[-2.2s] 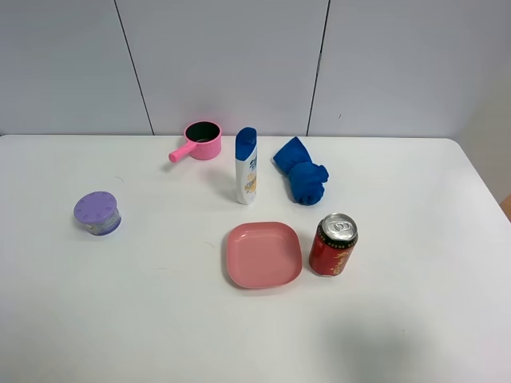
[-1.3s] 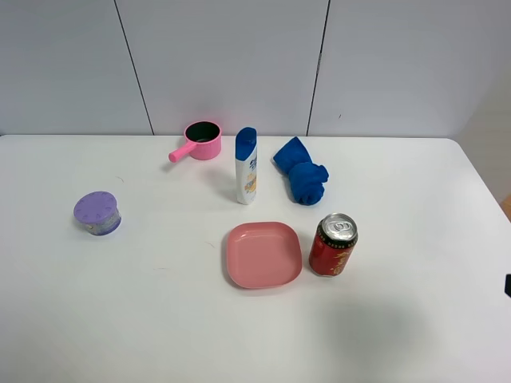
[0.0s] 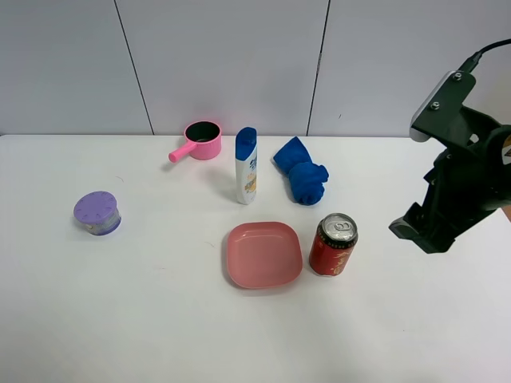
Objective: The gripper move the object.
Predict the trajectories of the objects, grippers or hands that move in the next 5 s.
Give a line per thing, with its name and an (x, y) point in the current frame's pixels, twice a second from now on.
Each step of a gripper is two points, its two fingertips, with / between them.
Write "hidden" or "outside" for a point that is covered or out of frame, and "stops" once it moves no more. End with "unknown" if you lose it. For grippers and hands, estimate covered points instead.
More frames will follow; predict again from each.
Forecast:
red drink can: (333, 245) (333, 245) (333, 245) (333, 245) (333, 245) (334, 245) (338, 246) (337, 244) (282, 202) (215, 177) (178, 206)
black robot gripper: (402, 235)/(427, 250) (426, 236)/(443, 244) (384, 230)/(405, 235) (331, 221)/(358, 219) (329, 219)/(380, 212) (315, 241)/(361, 232) (322, 249)/(363, 239) (322, 247)/(362, 237) (266, 204)/(308, 192) (197, 180)/(240, 164) (162, 213)/(199, 191)

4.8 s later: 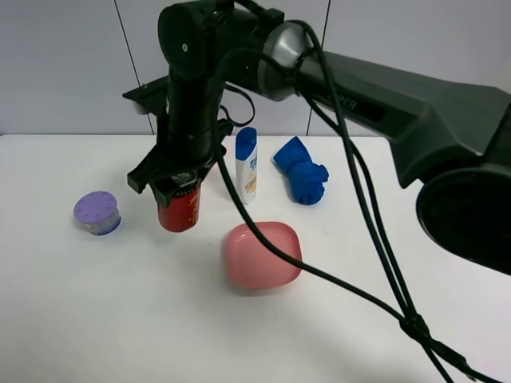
red drink can: (179, 199) (176, 223) (174, 244) (178, 242) (183, 234) (184, 220) stops
black robot gripper: (162, 205)/(200, 184) (162, 230)/(196, 207) (159, 253)/(192, 229) (165, 252)/(196, 228) (168, 244)/(199, 220) (166, 231)/(200, 207) (160, 229)/(203, 201) (151, 210)/(202, 178) (167, 130)/(216, 95) (200, 56)/(240, 18) outside

